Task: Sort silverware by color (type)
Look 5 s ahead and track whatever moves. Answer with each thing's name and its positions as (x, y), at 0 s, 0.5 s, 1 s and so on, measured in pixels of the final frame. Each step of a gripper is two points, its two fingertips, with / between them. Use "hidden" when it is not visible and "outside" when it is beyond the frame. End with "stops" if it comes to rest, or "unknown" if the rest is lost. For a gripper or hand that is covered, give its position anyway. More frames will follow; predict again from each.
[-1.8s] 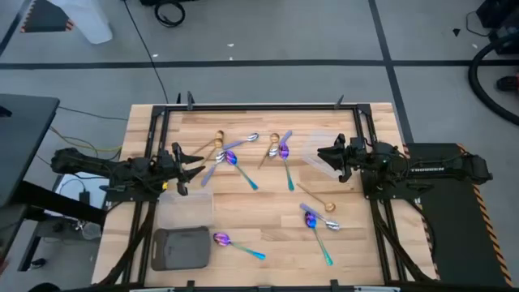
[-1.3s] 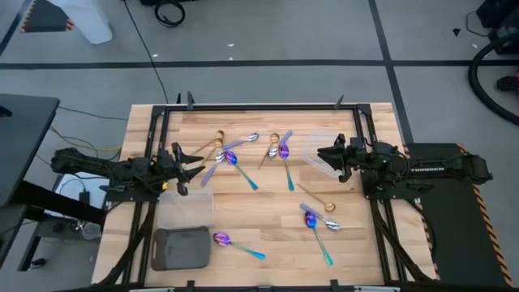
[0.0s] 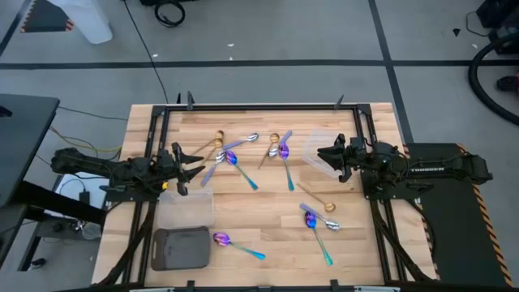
robot's left gripper: (204, 158)/(205, 167) (199, 152)/(199, 159) (200, 161)/(199, 169) (212, 160)/(213, 168) (216, 155)/(217, 163) (214, 160)/(216, 168) (208, 151)/(211, 158) (209, 148)/(212, 156) (212, 142)/(214, 150) stops
robot's right gripper: (317, 154)/(317, 150) (318, 149)/(318, 145) (323, 140)/(323, 137) (300, 137)/(301, 132) (279, 149)/(280, 144) (270, 163)/(272, 158) (255, 171)/(257, 166) (267, 173)/(269, 169) (291, 185)/(293, 181) (309, 195)/(311, 190) (321, 203)/(325, 195)

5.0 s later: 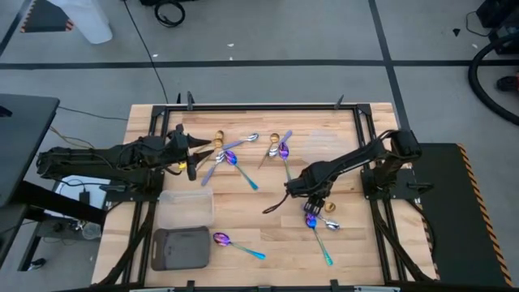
small gold spoon: (317, 198) (317, 198) (317, 198) (317, 198) (317, 198) (315, 196) (310, 189) (303, 181) (302, 172) (307, 164) (320, 152)
robot's right gripper: (321, 203)/(325, 195) (320, 203)/(324, 197) (319, 203)/(324, 197) (319, 203)/(322, 199) (320, 203)/(321, 201) (318, 201)/(318, 201) (310, 192)/(310, 192) (301, 184)/(301, 183) (300, 176)/(300, 176) (306, 170)/(306, 170) (322, 151)/(322, 151)

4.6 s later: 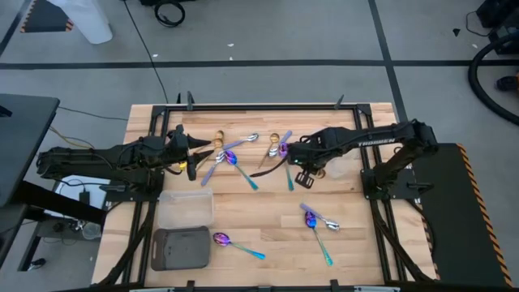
small gold spoon: (308, 162) (323, 149) (327, 148) (331, 147) (333, 149) (332, 152) (329, 155) stops
robot's right gripper: (308, 167)/(308, 166) (323, 150)/(323, 150) (331, 142)/(331, 141) (333, 139)/(333, 139) (336, 150)/(336, 150) (334, 153)/(334, 153) (332, 155)/(332, 155) (329, 158)/(329, 157) (327, 160)/(327, 160) stops

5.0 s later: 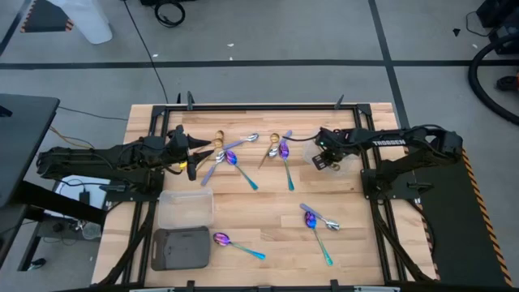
robot's left gripper: (212, 142)/(214, 150) (212, 142)/(214, 150) (212, 142)/(214, 151) (211, 143)/(214, 151) (212, 147)/(215, 155) (217, 152)/(220, 158) (215, 155)/(219, 161) (207, 149)/(211, 154) (209, 151)/(214, 156) stops
robot's right gripper: (324, 160)/(329, 157) (323, 156)/(328, 154) (311, 156)/(316, 153) (304, 170)/(308, 167) (296, 180)/(300, 175) (274, 190)/(276, 184) (265, 192)/(267, 187) stops

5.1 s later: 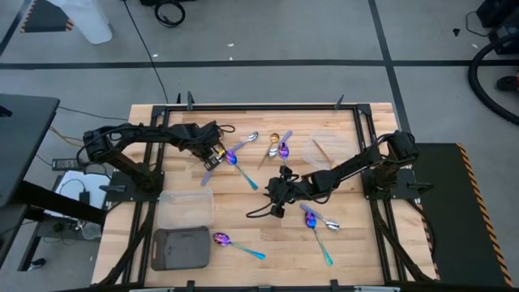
small gold spoon: (208, 152) (212, 149) (226, 154) (238, 164) (247, 178) (255, 185) (262, 184) (263, 183) (265, 182) (268, 180) (271, 179)
robot's left gripper: (210, 154)/(210, 154) (218, 148)/(218, 149) (231, 151)/(231, 151) (244, 164)/(243, 164) (252, 180)/(252, 180) (260, 186)/(259, 186) (265, 186)/(265, 186) (266, 184)/(266, 184) (270, 183)/(269, 183) stops
robot's right gripper: (264, 195)/(265, 189) (267, 194)/(268, 189) (276, 188)/(278, 182) (278, 181)/(280, 177) (271, 171)/(273, 167) (264, 170)/(266, 167) (262, 171)/(264, 168) stops

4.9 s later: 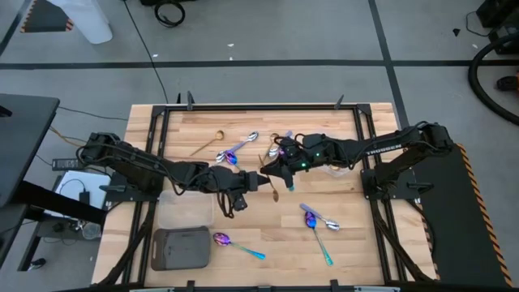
small gold spoon: (269, 179) (276, 177) (283, 174) (300, 165) (317, 155) (328, 150) (330, 151) (329, 154) stops
robot's left gripper: (270, 179)/(269, 179) (269, 179)/(266, 182) (265, 182)/(263, 189) (260, 195)/(257, 201) (247, 188)/(244, 195) (238, 174)/(236, 181) (228, 167)/(227, 174) (222, 165)/(221, 172) (220, 161)/(220, 168) (222, 162)/(221, 169) (221, 155)/(221, 161)
robot's right gripper: (261, 171)/(261, 171) (264, 172)/(264, 171) (273, 167)/(273, 166) (299, 154)/(300, 153) (312, 144)/(313, 143) (323, 138)/(324, 137) (326, 145)/(327, 144) (323, 149)/(325, 148) (323, 149)/(325, 148) (322, 150)/(324, 148) (308, 140)/(310, 138)

